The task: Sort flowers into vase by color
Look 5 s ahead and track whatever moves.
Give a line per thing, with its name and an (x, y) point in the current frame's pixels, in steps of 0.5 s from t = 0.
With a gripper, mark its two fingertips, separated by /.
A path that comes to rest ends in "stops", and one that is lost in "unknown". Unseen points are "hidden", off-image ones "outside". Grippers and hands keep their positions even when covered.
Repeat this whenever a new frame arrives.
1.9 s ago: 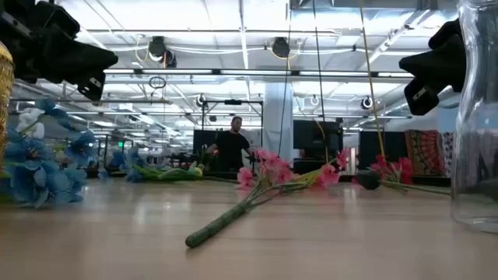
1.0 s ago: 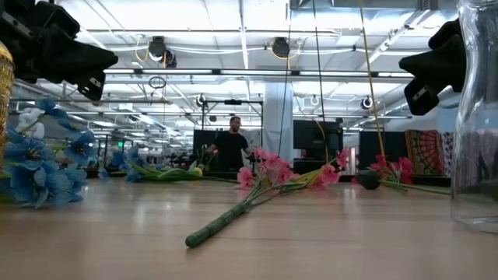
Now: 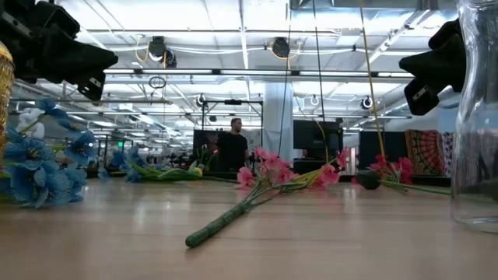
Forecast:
pink flower bunch: (268, 185) (268, 185) (268, 185) (268, 185) (268, 185) (268, 185) (267, 186) (267, 187) (268, 187) (268, 193) (268, 140)
robot's right gripper: (401, 63)/(401, 63) (375, 63)/(375, 63) (335, 46)/(335, 46) (299, 89)/(299, 89) (291, 139)/(298, 141) (265, 162)/(292, 170) (259, 167)/(287, 176) (256, 207)/(286, 215) (260, 202)/(285, 209) (267, 204)/(272, 205) (252, 148)/(253, 148)

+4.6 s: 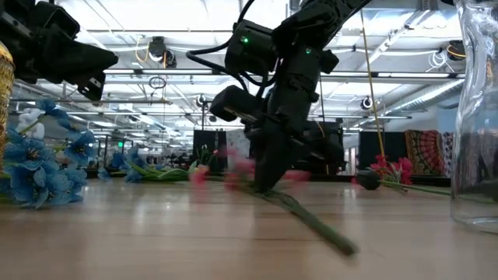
pink flower bunch: (268, 194) (267, 126) (266, 58) (318, 24) hidden hidden (484, 9) (463, 33) (482, 19) (477, 22) (484, 20)
clear glass vase: (478, 121) (478, 121) (478, 121) (478, 121) (478, 121) (478, 121) (478, 121) (468, 114) (476, 118) (477, 112) (480, 120)
robot's right gripper: (261, 199)/(263, 200) (251, 124)/(251, 125) (264, 43)/(264, 43) (313, 12)/(313, 12) outside outside outside outside outside outside outside

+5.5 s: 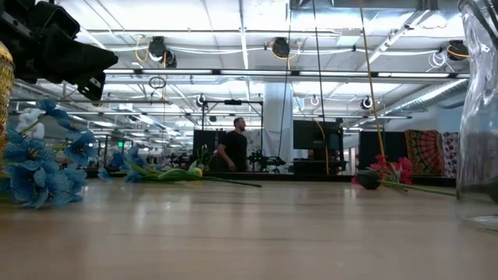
robot's right gripper: outside outside outside outside outside outside (492, 54)/(492, 54) outside outside outside outside

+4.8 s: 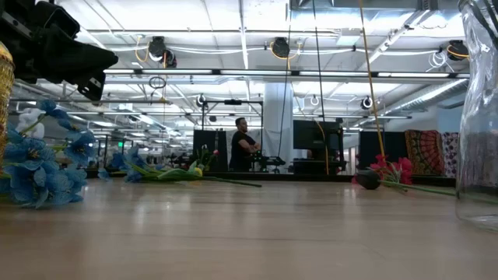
gold textured vase: (5, 97) (5, 97) (5, 97) (5, 97) (5, 97) (5, 97) (5, 97) (3, 85) hidden hidden hidden

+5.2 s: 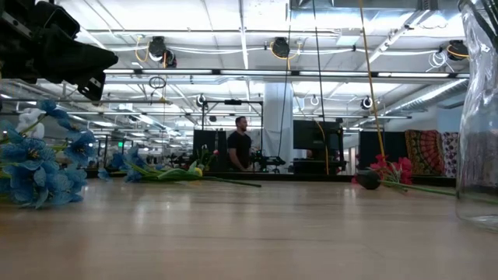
robot's left gripper: (116, 61)/(113, 59) (116, 61)/(113, 59) (116, 61)/(113, 59) (116, 61)/(113, 59) (116, 61)/(113, 59) (116, 61)/(113, 59) (116, 61)/(113, 59) (116, 61)/(113, 59) (116, 57)/(114, 55) (132, 78)/(133, 76) (134, 93)/(135, 91)
robot's right gripper: outside outside outside outside outside outside outside outside outside outside (385, 73)/(393, 85)

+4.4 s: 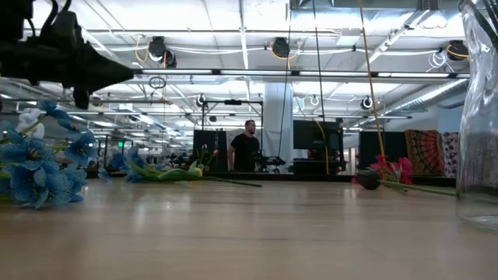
yellow tulip: (176, 174) (176, 174) (176, 174) (176, 174) (176, 174) (176, 174) (176, 174) (181, 159) (199, 102) (217, 45) hidden
robot's left gripper: (133, 76)/(133, 75) (134, 91)/(134, 89) (144, 77)/(145, 76) (160, 77)/(162, 77) (179, 116)/(181, 115) (201, 144)/(209, 141) (193, 156)/(204, 153) (185, 180)/(197, 178) (213, 139)/(213, 139) (230, 43)/(230, 42) outside
robot's right gripper: outside (387, 59)/(394, 72) (384, 111)/(398, 124) (374, 103)/(388, 116) (375, 103)/(387, 116) (377, 105)/(386, 115) (377, 105)/(386, 115) (377, 105)/(387, 116) (379, 107)/(389, 117) (378, 106)/(391, 119) (379, 107)/(393, 120)

